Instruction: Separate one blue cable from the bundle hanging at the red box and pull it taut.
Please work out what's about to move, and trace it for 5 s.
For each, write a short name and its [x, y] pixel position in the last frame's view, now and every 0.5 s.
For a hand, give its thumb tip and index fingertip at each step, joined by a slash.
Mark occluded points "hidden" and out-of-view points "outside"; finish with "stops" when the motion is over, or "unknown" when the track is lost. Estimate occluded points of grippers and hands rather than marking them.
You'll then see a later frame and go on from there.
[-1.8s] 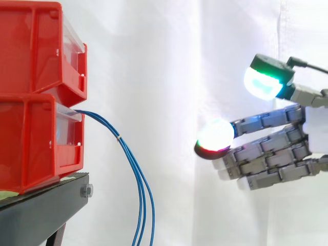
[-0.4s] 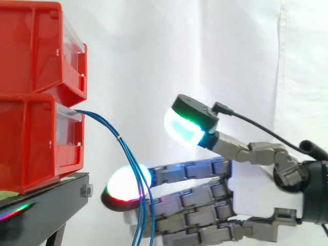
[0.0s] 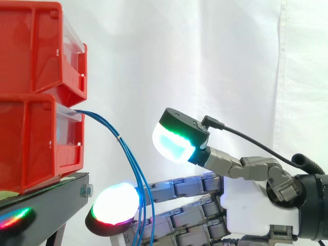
thin blue cable: [136, 165] [136, 165] [136, 165] [138, 165] [147, 160] [160, 152] [172, 146] [186, 137] [191, 135] [200, 130] [205, 126]
thin blue cable: [137, 165] [137, 165] [137, 165] [139, 164] [148, 159] [161, 152] [173, 146] [187, 137] [192, 134] [201, 129] [207, 123]
thin blue cable: [133, 166] [133, 166] [133, 166] [136, 166] [146, 161] [158, 153] [170, 147] [183, 138] [188, 135] [197, 127] [200, 118]
five-fingered robot hand: [161, 148]/[110, 197] [160, 148]/[112, 190] [152, 130]/[106, 170] [145, 122]/[105, 159] [147, 126]/[118, 154] [152, 126]/[135, 144] [156, 125]/[148, 134] [158, 103]/[153, 118] [163, 104]/[156, 113] [164, 88]/[158, 104] [167, 87]/[160, 98]

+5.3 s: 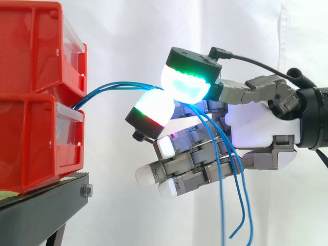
thin blue cable: [207, 124] [194, 131] [191, 133] [192, 130] [193, 127] [196, 123] [199, 116] [198, 109] [200, 110] [204, 115] [200, 121]
thin blue cable: [210, 120] [195, 130] [191, 132] [192, 129] [193, 126] [196, 122] [200, 117] [200, 110] [201, 110] [205, 115] [203, 121]
thin blue cable: [200, 113] [192, 130] [188, 131] [187, 126] [187, 122] [187, 115] [186, 106] [184, 100] [184, 98] [185, 100] [184, 107]
five-fingered robot hand: [170, 92]/[161, 96] [171, 105]/[166, 115] [173, 114]/[166, 119] [173, 112]/[165, 117] [171, 106]/[165, 113] [173, 97]/[165, 107] [175, 89]/[167, 101] [174, 90]/[170, 98] [178, 89]/[172, 98] [179, 88]/[173, 99] [182, 102]/[179, 110]

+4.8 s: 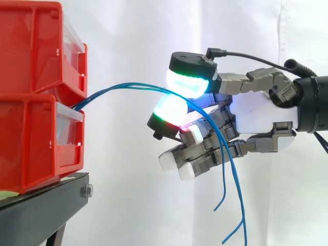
thin blue cable: [205, 116] [194, 130] [195, 133] [196, 136] [199, 137] [202, 135] [193, 134] [147, 153] [129, 166] [135, 165] [134, 166]
thin blue cable: [205, 116] [200, 128] [200, 130] [199, 132] [199, 132] [200, 130] [193, 132] [187, 142] [192, 146] [203, 145] [207, 138]
thin blue cable: [185, 100] [183, 117] [183, 120] [183, 122] [184, 122] [184, 121] [181, 125] [182, 139] [185, 143] [189, 139] [191, 134]
five-fingered robot hand: [177, 90]/[175, 99] [188, 120]/[184, 126] [187, 115]/[183, 127] [187, 109]/[182, 129] [186, 112]/[181, 129] [184, 118]/[181, 126] [187, 115]/[177, 128] [193, 134]/[180, 141] [196, 142]/[185, 149] [195, 135]/[184, 149] [197, 128]/[187, 143]

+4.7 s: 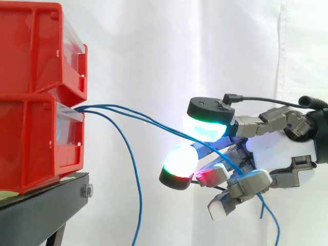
thin blue cable: [207, 145] [207, 134] [210, 125] [221, 130] [228, 136] [230, 130] [224, 113] [214, 103] [213, 104] stops
thin blue cable: [190, 138] [192, 130] [194, 124] [194, 121] [199, 126] [200, 120] [197, 104] [193, 96] [191, 96] [192, 96] [194, 97]
five-fingered robot hand: [195, 133]/[184, 150] [198, 124]/[189, 139] [201, 117]/[192, 131] [204, 113]/[193, 130] [209, 123]/[199, 136] [208, 116]/[199, 127] [200, 99]/[193, 109] [192, 91]/[189, 100] [197, 97]/[189, 101] [199, 93]/[188, 101] [195, 86]/[190, 102]

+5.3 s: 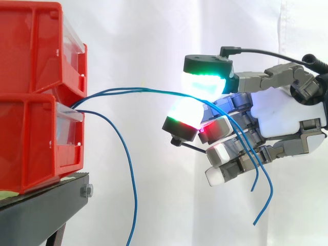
thin blue cable: [212, 106] [213, 107] [215, 113] [216, 118] [217, 121] [216, 122] [214, 125] [214, 126] [215, 129] stops
thin blue cable: [195, 98] [194, 100] [195, 107] [196, 113] [200, 114] [201, 117] [201, 119] [203, 121] [203, 125] stops
five-fingered robot hand: [194, 95]/[191, 103] [197, 98]/[191, 104] [206, 105]/[194, 110] [209, 110]/[197, 116] [204, 111]/[200, 118] [207, 115]/[204, 123] [211, 119]/[206, 126] [214, 122]/[208, 128] [222, 129]/[210, 132] [215, 121]/[210, 132] [213, 126]/[212, 133]

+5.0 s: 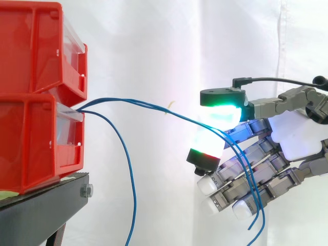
thin blue cable: [215, 129] [217, 122] [219, 114] [221, 110] [223, 110] [223, 111] [224, 112] [227, 114] [228, 116] [227, 118] [227, 120]
thin blue cable: [206, 127] [206, 119] [207, 112] [208, 107] [209, 106] [208, 105] [207, 108] [209, 109] [210, 112] [208, 115] [208, 118]
five-fingered robot hand: [213, 126]/[212, 133] [218, 119]/[215, 126] [222, 111]/[218, 119] [224, 107]/[220, 114] [224, 107]/[221, 113] [225, 110]/[223, 116] [225, 109]/[223, 115] [227, 110]/[225, 117] [229, 112]/[227, 119] [233, 117]/[228, 122] [234, 120]/[228, 125]

